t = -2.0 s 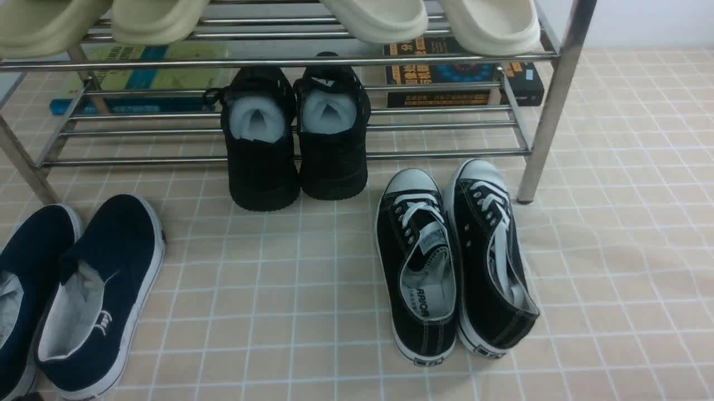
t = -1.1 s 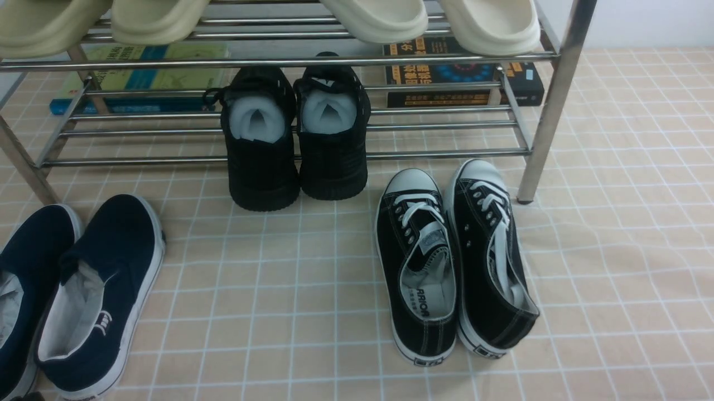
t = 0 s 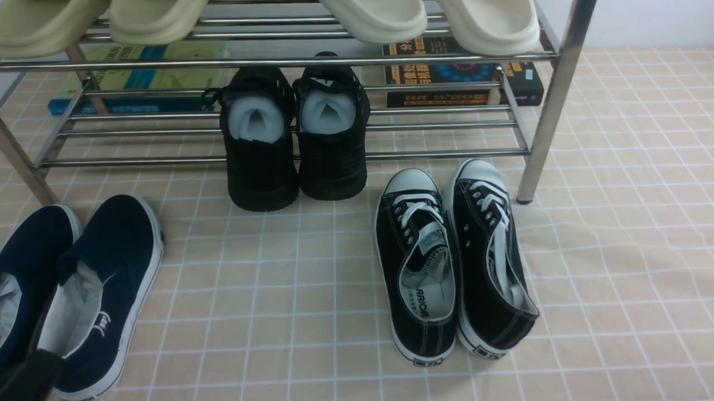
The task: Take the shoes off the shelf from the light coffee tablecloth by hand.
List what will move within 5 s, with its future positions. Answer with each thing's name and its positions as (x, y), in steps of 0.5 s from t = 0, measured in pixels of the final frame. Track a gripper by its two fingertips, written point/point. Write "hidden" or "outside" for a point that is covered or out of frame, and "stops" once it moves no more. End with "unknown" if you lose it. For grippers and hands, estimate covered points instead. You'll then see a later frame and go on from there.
black knit sneaker: (260, 138) (260, 138) (260, 138) (260, 138) (260, 138) (244, 142) (204, 151) (188, 230) (201, 274) (203, 289) (211, 288)
robot's left gripper: (57, 378)/(59, 371) (1, 321)/(1, 321) (135, 207)/(146, 201) (196, 143)/(227, 128) (219, 143)/(246, 128) (235, 149)/(244, 143) (193, 110)/(194, 110) (150, 220)/(152, 219) (171, 268)/(172, 268) (172, 292)/(173, 291) (176, 278)/(179, 276)

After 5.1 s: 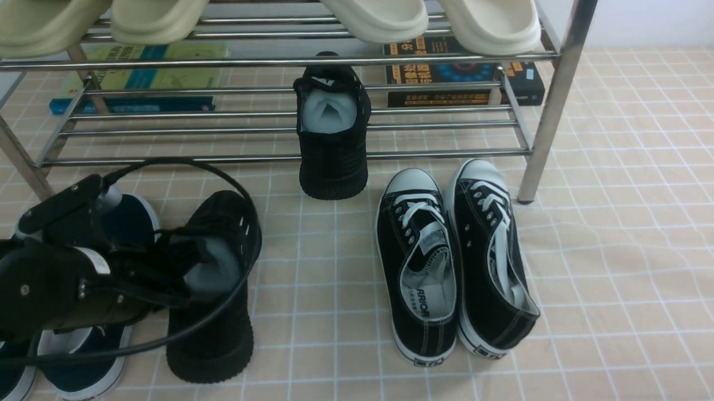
black knit sneaker: (332, 128) (332, 128) (332, 128) (332, 128) (332, 128) (332, 128) (332, 128) (332, 135) (325, 172) (315, 227) (306, 250)
robot's left gripper: (178, 284)/(182, 282) (140, 287)/(177, 272) (83, 251)/(84, 251) (61, 268)/(61, 267) (62, 271)/(63, 270) (62, 288)/(66, 286) (57, 302)/(62, 300) (45, 300)/(52, 298) (33, 308)/(41, 305) (31, 309)/(41, 306) (28, 315)/(40, 312)
robot's right gripper: outside outside outside outside outside (505, 271)/(529, 270) (359, 131)/(402, 137) (340, 136)/(370, 144) (367, 129)/(371, 130) (334, 205)/(339, 206) (321, 249)/(325, 250)

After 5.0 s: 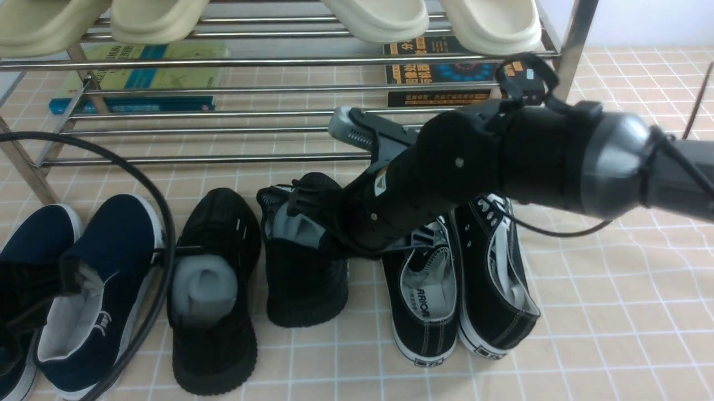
black knit sneaker: (306, 250) (312, 268) stops
robot's left gripper: (28, 315)/(40, 312) (24, 322)/(38, 318) (22, 323)/(38, 318) (12, 321)/(32, 316) (7, 320)/(29, 315) (3, 319)/(25, 314) outside outside outside outside outside
robot's right gripper: (321, 249)/(325, 250) (311, 278)/(355, 285) (466, 99)/(471, 99) outside (645, 294)/(645, 293) (644, 307)/(645, 306) (684, 319)/(687, 318) outside outside stops

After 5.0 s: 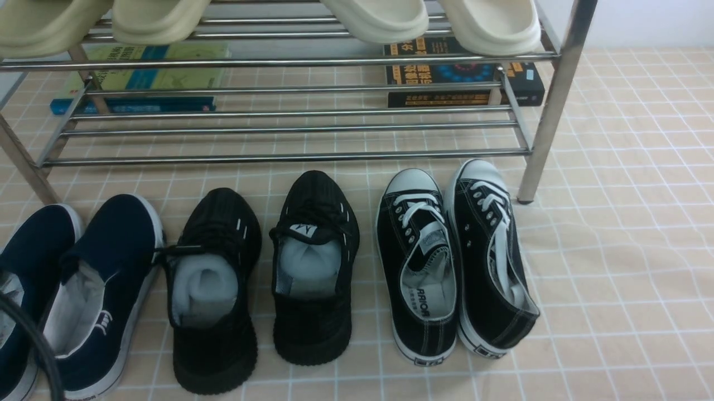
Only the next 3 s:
robot's left gripper: outside (42, 277)/(44, 276) (44, 312)/(48, 311) (33, 400)/(38, 400) outside stops

